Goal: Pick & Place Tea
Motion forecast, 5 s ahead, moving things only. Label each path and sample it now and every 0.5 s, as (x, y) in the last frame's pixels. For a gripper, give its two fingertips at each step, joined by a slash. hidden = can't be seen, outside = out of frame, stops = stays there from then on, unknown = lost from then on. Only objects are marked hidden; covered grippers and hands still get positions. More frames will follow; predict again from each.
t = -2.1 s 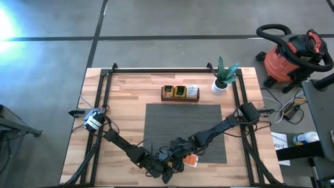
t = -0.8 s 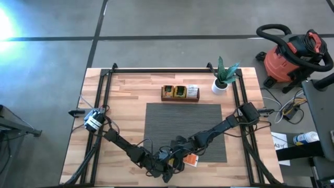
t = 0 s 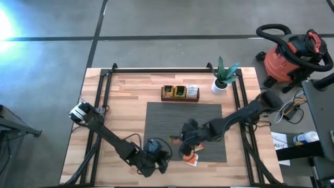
yellow tea packet: (176, 140) (174, 113) (166, 88) (164, 91) (168, 92) stops
robot's left gripper: (169, 154)/(171, 157) (164, 135)/(166, 138) (159, 114)/(161, 116) (152, 107)/(153, 108) (152, 105)/(153, 107) (152, 105)/(153, 106) (152, 105)/(153, 106) (152, 105)/(153, 106) (152, 105)/(153, 107) (154, 106)/(155, 107) (173, 122)/(175, 123)
robot's right gripper: (177, 139)/(177, 139) (179, 110)/(179, 110) (170, 88)/(170, 88) (168, 89)/(168, 89) (172, 90)/(172, 90) (171, 90)/(171, 90) (172, 94)/(172, 94) (173, 95)/(174, 94) (178, 101)/(179, 98) (199, 122)/(200, 120) (205, 125)/(205, 123)

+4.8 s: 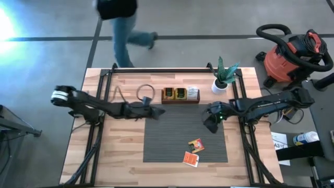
yellow and red tea packet: (196, 146) (196, 146) (196, 146) (194, 145) (191, 145) (188, 147) stops
orange and white packet: (191, 159) (191, 159) (191, 159) (189, 159) (185, 158) (180, 159) stops
robot's left gripper: (163, 110)/(165, 110) (182, 133)/(184, 134) (191, 146)/(194, 148) (185, 146)/(187, 148) (184, 143)/(187, 145) (188, 144)/(190, 146) (184, 145)/(186, 148) (181, 145)/(184, 147) (182, 138)/(185, 140) (181, 146)/(183, 148) (185, 148)/(187, 150)
robot's right gripper: (204, 124)/(204, 123) (207, 130)/(208, 128) (207, 139)/(207, 137) (201, 147)/(202, 146) (195, 152)/(196, 150) (186, 158)/(187, 157) (194, 147)/(195, 146) (194, 149)/(195, 148) (187, 153)/(188, 152) (190, 150)/(190, 148) (185, 139)/(186, 137)

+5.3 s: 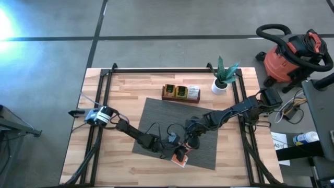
yellow and red tea packet: (186, 147) (186, 147) (186, 147) (186, 147) (187, 147) (187, 148) (186, 149) (186, 150) (187, 145) (188, 134) (190, 125)
robot's left gripper: (185, 149)/(187, 151) (184, 150)/(186, 151) (185, 148)/(187, 151) (182, 147)/(185, 150) (183, 148)/(185, 150) (182, 147)/(185, 150) (182, 147)/(184, 150) (182, 147)/(184, 149) (184, 147)/(186, 150) (181, 134)/(184, 136) (176, 120)/(179, 122)
robot's right gripper: (186, 140)/(187, 135) (187, 139)/(188, 133) (187, 139)/(187, 133) (188, 139)/(189, 133) (187, 141)/(188, 136) (187, 143)/(188, 138) (188, 146)/(189, 142) (189, 146)/(189, 144) (187, 143)/(187, 143) (190, 133)/(190, 133) (193, 121)/(193, 121)

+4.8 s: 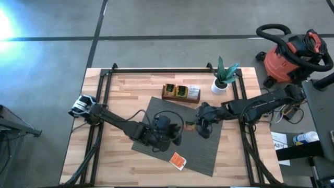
yellow and red tea packet: (190, 126) (190, 124) (182, 112) (173, 95) (169, 88) stops
robot's left gripper: (177, 125)/(181, 126) (175, 116)/(178, 117) (175, 106)/(178, 108) (160, 93)/(163, 95) (146, 91)/(148, 92) (142, 89)/(144, 90) stops
robot's right gripper: (192, 124)/(192, 124) (194, 121)/(194, 121) (186, 109)/(186, 109) (174, 94)/(174, 94) (172, 88)/(172, 88) (171, 90)/(171, 90) (174, 94)/(174, 94) (173, 95)/(174, 93) (174, 94)/(175, 91) (177, 95)/(178, 92) (177, 96)/(178, 93)

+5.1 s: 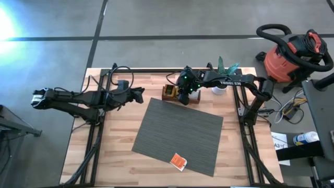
robot's left gripper: (142, 88)/(144, 88) (142, 88)/(144, 88) (142, 88)/(144, 88) (142, 88)/(144, 88) (142, 88)/(144, 88) (142, 88)/(144, 88) (142, 88)/(144, 88) (159, 100)/(160, 100) (175, 117)/(175, 117) (171, 144)/(173, 146) (173, 158)/(174, 161)
robot's right gripper: (177, 96)/(178, 93) (178, 97)/(179, 94) (177, 96)/(178, 93) (178, 96)/(178, 93) (178, 97)/(179, 94) (179, 104)/(179, 101) (186, 111)/(187, 108) (201, 126)/(201, 123) (196, 141)/(196, 139) (192, 145)/(193, 144) (191, 160)/(192, 159)

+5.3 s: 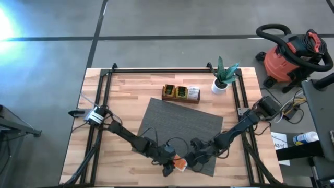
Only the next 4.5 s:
orange and white packet: (180, 162) (179, 162) (179, 161) (180, 161) (182, 163) (182, 163) (182, 161) (182, 161) (182, 158) (183, 155)
robot's left gripper: (174, 164)/(175, 168) (173, 163)/(174, 166) (174, 163)/(175, 166) (178, 163)/(179, 167) (181, 163)/(182, 167) (182, 161)/(182, 165) (183, 159)/(183, 163) (183, 161)/(183, 164) (182, 163)/(182, 163) (178, 159)/(178, 159)
robot's right gripper: (187, 162)/(189, 161) (182, 164)/(186, 161) (182, 163)/(185, 161) (184, 164)/(184, 163) (189, 166)/(189, 166) (191, 167)/(191, 167) (191, 166)/(191, 166) (190, 162)/(190, 162) (186, 158)/(186, 158) (185, 152)/(187, 148)

